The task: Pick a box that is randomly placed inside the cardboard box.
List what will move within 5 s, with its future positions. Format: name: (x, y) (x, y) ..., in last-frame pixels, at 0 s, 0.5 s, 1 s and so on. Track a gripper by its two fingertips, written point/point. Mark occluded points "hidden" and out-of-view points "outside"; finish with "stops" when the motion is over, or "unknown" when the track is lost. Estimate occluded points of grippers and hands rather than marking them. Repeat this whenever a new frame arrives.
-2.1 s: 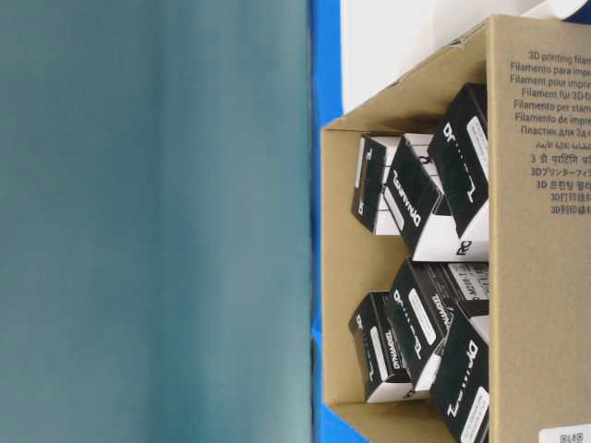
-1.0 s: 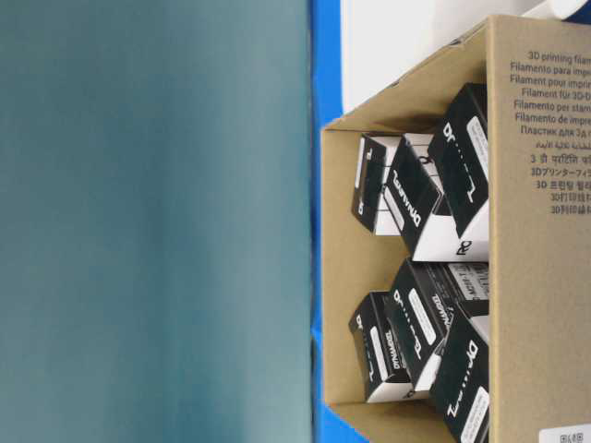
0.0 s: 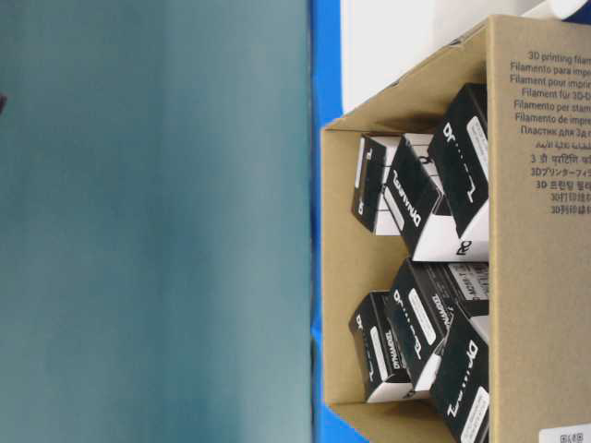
black robot gripper: (5, 100)/(2, 103) (56, 179)/(52, 183) (109, 248)/(105, 252) (156, 300)/(151, 305) (189, 330)/(182, 338) (258, 339)/(230, 368) (316, 334)/(278, 371) (368, 325)/(323, 366) (389, 323)/(342, 367) (398, 328)/(362, 366) (403, 325)/(362, 365)

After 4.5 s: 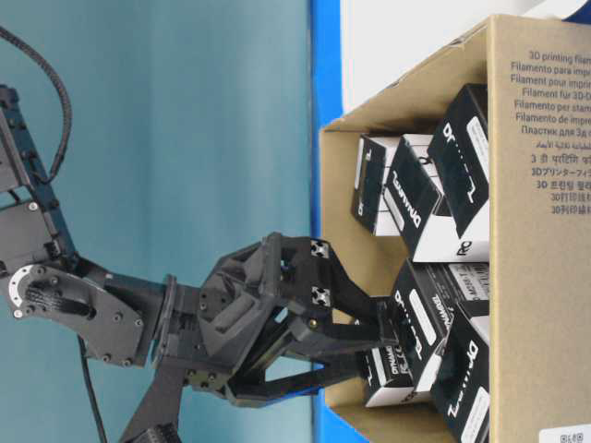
black and white Dynamixel box: (391, 352) (392, 347) (394, 343) (382, 340) (312, 342) (141, 327) (24, 244) (19, 136) (141, 66) (286, 34) (368, 44)
black and white Dynamixel box: (478, 161) (480, 156) (482, 151) stops
black and white Dynamixel box: (440, 321) (444, 316) (448, 311) (452, 307) stops
black robot gripper: (398, 329)/(362, 365) (403, 325)/(362, 365) (408, 321)/(362, 365) (398, 320)/(350, 365) (328, 331)/(287, 364) (155, 321)/(114, 343) (28, 238)/(18, 260) (28, 129)/(1, 151) (153, 58)/(118, 87) (303, 24)/(264, 57) (391, 34)/(346, 63)

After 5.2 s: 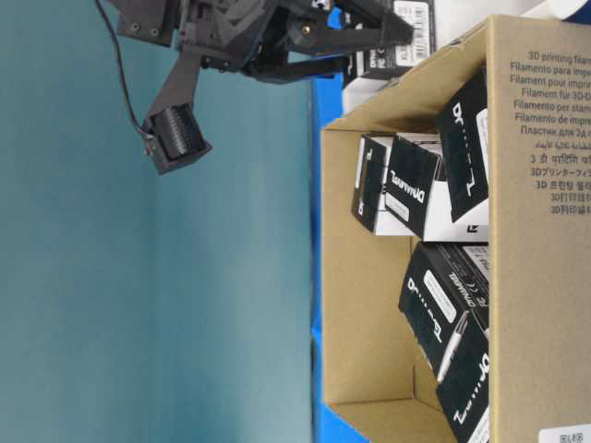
black robot gripper: (412, 34)/(364, 63) (409, 40)/(351, 67) (320, 52)/(274, 77) (230, 65)/(198, 86) (156, 76)/(135, 94) outside outside outside outside outside outside

